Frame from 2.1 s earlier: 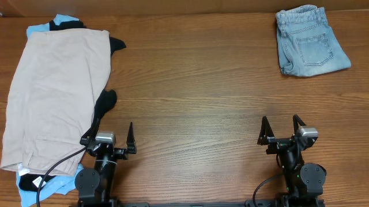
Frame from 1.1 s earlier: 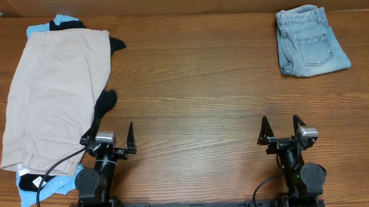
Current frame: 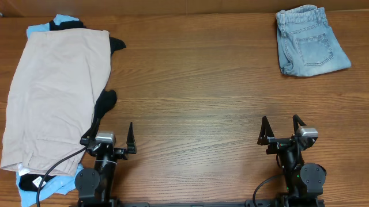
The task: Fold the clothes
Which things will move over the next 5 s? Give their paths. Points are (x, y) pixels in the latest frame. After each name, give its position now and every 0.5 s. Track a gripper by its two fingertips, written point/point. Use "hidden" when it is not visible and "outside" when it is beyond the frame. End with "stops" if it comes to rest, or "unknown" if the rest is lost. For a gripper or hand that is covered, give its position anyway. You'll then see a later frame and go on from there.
beige shorts: (58, 99) (58, 99) (58, 99) (58, 99) (58, 99) (58, 99) (58, 99) (58, 99) (58, 99) (59, 99) (65, 95)
robot's left gripper: (100, 121)/(130, 124) (100, 121)/(130, 124) (98, 120)/(129, 123) (99, 120)/(130, 123) (96, 121)/(128, 124) (90, 105)/(123, 108) (72, 91)/(103, 87) (28, 105)/(53, 95) (17, 114)/(40, 106) (38, 109)/(38, 109) (82, 83)/(82, 83)
robot's right gripper: (264, 117)/(294, 116) (264, 117)/(294, 116) (265, 116)/(294, 115) (266, 116)/(296, 114) (262, 118)/(291, 114) (259, 104)/(289, 100) (241, 83)/(263, 81) (238, 85)/(259, 83) (237, 88)/(258, 87) (238, 86)/(258, 84) (243, 84)/(261, 85)

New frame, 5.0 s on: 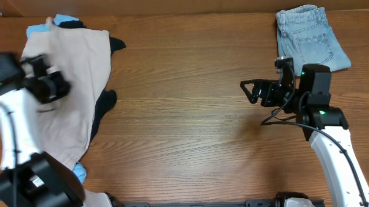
beige shorts: (65, 95) (114, 87) (157, 97) (157, 97) (157, 97) (158, 97) (161, 99) (172, 109) (173, 111) (175, 112) (177, 114)
robot's left gripper: (82, 83)/(82, 83) (202, 87)/(202, 87) (229, 95)/(241, 104) (148, 36)/(174, 38) (119, 49)/(145, 49) (120, 53)/(146, 53) (120, 51)/(146, 51) stops
robot's right gripper: (243, 84)/(261, 85) (278, 80)/(296, 87) (282, 82)/(301, 89) (244, 83)/(264, 82) (188, 103)/(209, 92) (203, 105)/(204, 104) (223, 133)/(223, 133) (221, 128)/(236, 130) (208, 128)/(229, 125) (209, 151)/(217, 149) (210, 157)/(229, 158)

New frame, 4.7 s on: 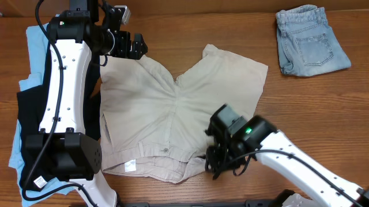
beige shorts: (176, 113) (178, 115) (176, 115) (176, 115) (175, 114) (170, 87) (170, 87) (191, 85) (218, 82) (228, 82) (228, 82)
robot's left gripper: (120, 49)/(146, 51) (127, 47)/(152, 54) (177, 52)/(195, 67) (193, 53)/(205, 67) (200, 58)/(200, 58) (128, 19)/(148, 23) (109, 21)/(139, 25) (105, 23)/(136, 27) (111, 34)/(140, 38) (139, 52)/(158, 60) (159, 61)/(167, 66)
robot's right gripper: (208, 171)/(216, 169) (221, 122)/(242, 128) (247, 98)/(266, 108) (246, 99)/(265, 107) (249, 97)/(266, 104) (241, 98)/(256, 105) (232, 112)/(238, 114) (258, 106)/(258, 106) (293, 51)/(311, 55) (270, 65)/(295, 75) (265, 65)/(289, 74)

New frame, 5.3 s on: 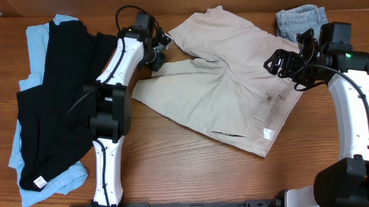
beige shorts: (228, 82) (228, 82) (228, 82) (225, 82) (214, 82) (204, 82) (201, 82) (201, 82) (194, 85) (180, 88) (176, 89)
robot's left gripper: (158, 62)/(159, 63) (147, 61)/(159, 68) (153, 63)/(166, 70) (163, 69)/(163, 69) (131, 62)/(132, 62) (90, 45)/(109, 46) (136, 6)/(156, 14) (176, 37)/(191, 47) (157, 52)/(176, 57) (123, 81)/(143, 80) (125, 43)/(149, 44)
robot's right gripper: (265, 65)/(289, 74) (265, 66)/(289, 75) (265, 66)/(289, 75) (265, 66)/(288, 75) (259, 66)/(282, 73) (250, 73)/(272, 80) (255, 69)/(280, 76) (258, 72)/(285, 79) (258, 71)/(285, 79) (245, 72)/(269, 80) (236, 58)/(254, 63)

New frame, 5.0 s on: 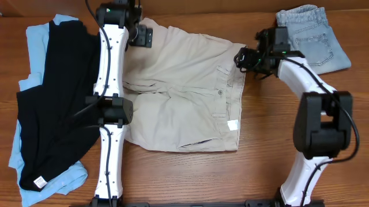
beige shorts: (176, 89) (176, 89) (179, 87) (203, 81) stops
robot's left gripper: (125, 40)/(149, 42) (125, 29)/(149, 31) (124, 28)/(150, 31) (128, 29)/(153, 31) (120, 39)/(148, 41) (102, 33)/(137, 33) (104, 91)/(135, 80) (119, 124)/(139, 108) (118, 123)/(130, 111) (124, 117)/(124, 117) (125, 116)/(125, 116)
robot's right gripper: (235, 59)/(252, 64) (225, 57)/(238, 59) (242, 59)/(242, 59) (260, 50)/(275, 55) (264, 38)/(289, 46) (276, 72)/(307, 86) (281, 91)/(310, 112) (255, 107)/(279, 122) (247, 112)/(269, 124) (232, 133)/(249, 146) (244, 140)/(251, 148)

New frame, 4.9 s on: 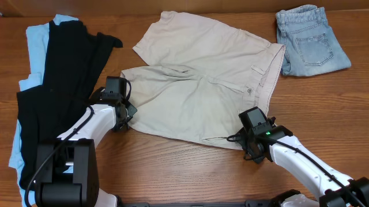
beige shorts: (203, 81) (206, 72) (201, 79) (196, 90) (199, 87) stops
robot's left gripper: (124, 116)/(125, 116) (119, 107)/(119, 107) (91, 90)/(91, 90) (98, 84)/(98, 84) (134, 59)/(134, 59) (127, 50)/(152, 42) (125, 59)/(153, 59) (128, 69)/(155, 71) (136, 60)/(161, 64) (137, 71)/(159, 75) (138, 75)/(160, 78)
robot's right gripper: (241, 138)/(253, 151) (257, 138)/(258, 139) (263, 131)/(264, 132) (265, 133)/(266, 134) (267, 109)/(268, 110) (263, 84)/(281, 101) (261, 100)/(286, 115) (262, 81)/(285, 94) (253, 101)/(276, 112) (250, 101)/(271, 112) (253, 87)/(274, 97)

